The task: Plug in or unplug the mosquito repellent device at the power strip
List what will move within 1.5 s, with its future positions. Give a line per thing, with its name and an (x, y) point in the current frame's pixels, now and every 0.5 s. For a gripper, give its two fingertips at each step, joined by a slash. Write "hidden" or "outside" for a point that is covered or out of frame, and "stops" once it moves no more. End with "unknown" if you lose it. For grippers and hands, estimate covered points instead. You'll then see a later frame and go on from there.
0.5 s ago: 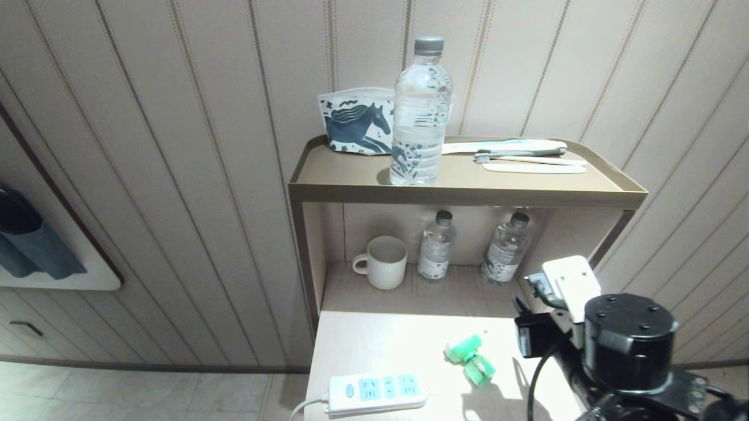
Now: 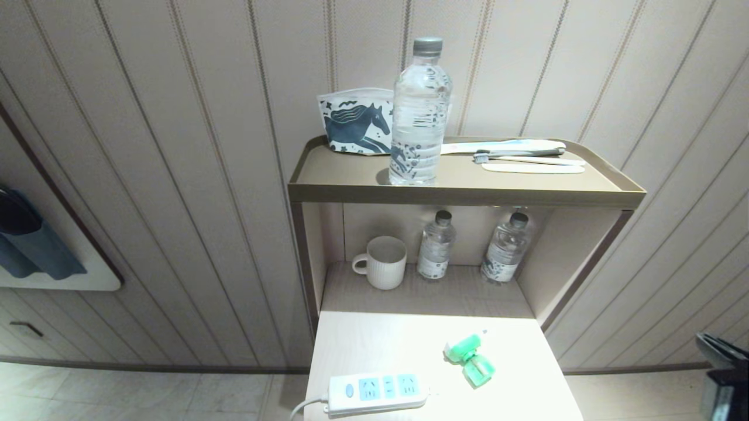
robot's right gripper: (692, 344)/(695, 344) outside outside outside

